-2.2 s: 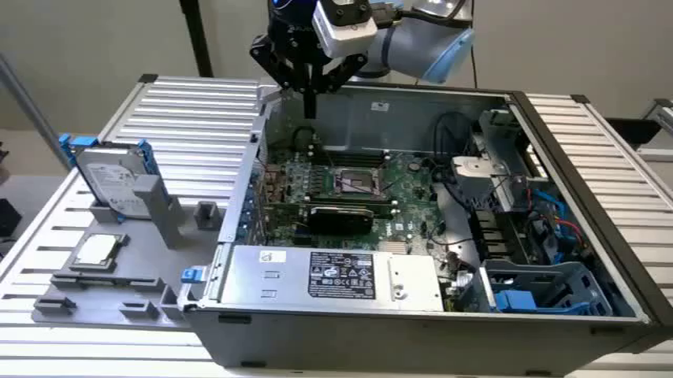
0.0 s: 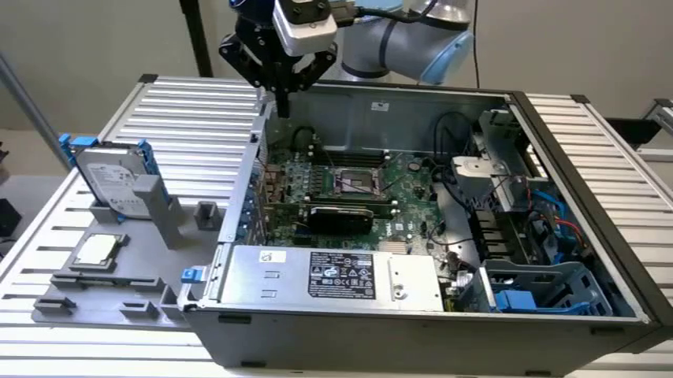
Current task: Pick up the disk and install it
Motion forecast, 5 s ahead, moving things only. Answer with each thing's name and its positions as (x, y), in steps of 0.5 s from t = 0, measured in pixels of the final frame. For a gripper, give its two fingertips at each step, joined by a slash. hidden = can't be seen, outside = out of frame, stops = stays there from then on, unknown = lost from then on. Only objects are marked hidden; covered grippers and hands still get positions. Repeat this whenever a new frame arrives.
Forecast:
gripper: (290, 113)/(290, 113) (271, 113)/(271, 113) (253, 112)/(253, 112) (235, 112)/(235, 112) (216, 112)/(216, 112) (197, 112)/(197, 112) (178, 112)/(178, 112) (159, 113)/(159, 113) (140, 114)/(140, 114) (118, 115)/(118, 115) (100, 117)/(100, 117)

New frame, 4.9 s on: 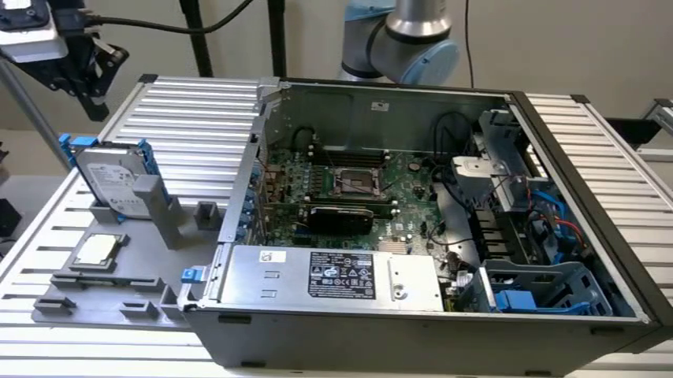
gripper: (103, 117)/(103, 117) (85, 119)/(85, 119) (70, 119)/(70, 119) (71, 118)/(71, 118) (71, 118)/(71, 118) (71, 118)/(71, 118) (71, 118)/(71, 118) (76, 118)/(76, 118) stops

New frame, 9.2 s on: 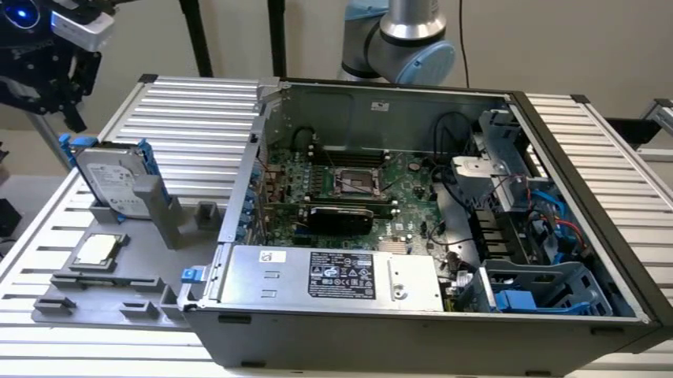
gripper: (80, 128)/(80, 128) (80, 129)/(80, 129) (80, 130)/(80, 130) (80, 131)/(80, 131) (80, 132)/(80, 132) (80, 132)/(80, 132) (80, 133)/(80, 133) (89, 106)/(57, 146) (89, 106)/(57, 146) (92, 110)/(60, 150) (95, 115)/(64, 156)

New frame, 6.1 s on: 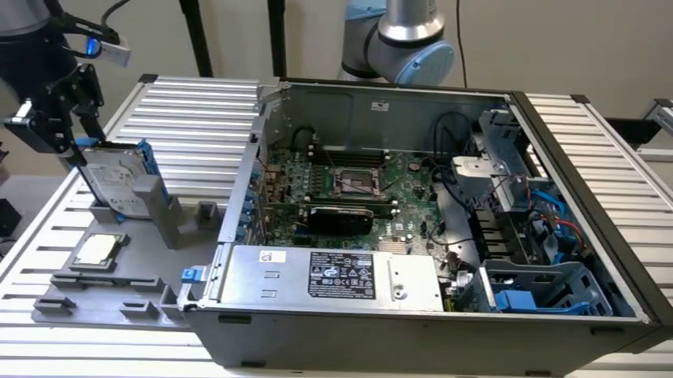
gripper: (101, 127)/(71, 167) (103, 131)/(75, 172) (106, 136)/(79, 177) (108, 140)/(81, 180) (109, 141)/(82, 182) (100, 167)/(100, 167) stops

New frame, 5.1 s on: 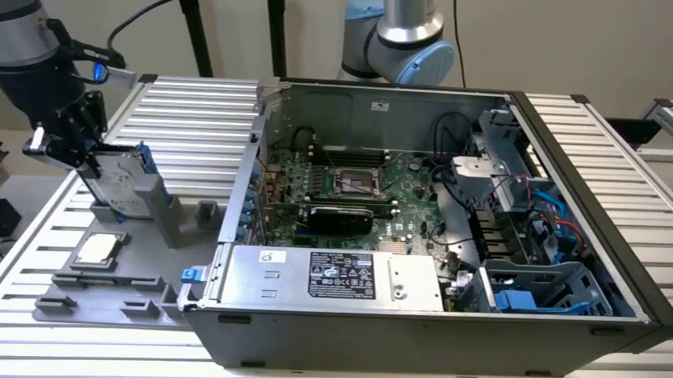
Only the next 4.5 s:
hard disk in blue caddy: (118, 181) (118, 181) (118, 180) (117, 179) (113, 171) (109, 161) (105, 152) (101, 143) (96, 129) (94, 121)
gripper: (98, 171)/(98, 171) (98, 171)/(98, 171) (98, 171)/(98, 171) (98, 170)/(98, 170) (95, 165)/(95, 165) (89, 155)/(89, 155) (82, 143)/(82, 143) (75, 129)/(75, 129) (71, 115)/(71, 115) (72, 100)/(72, 100)

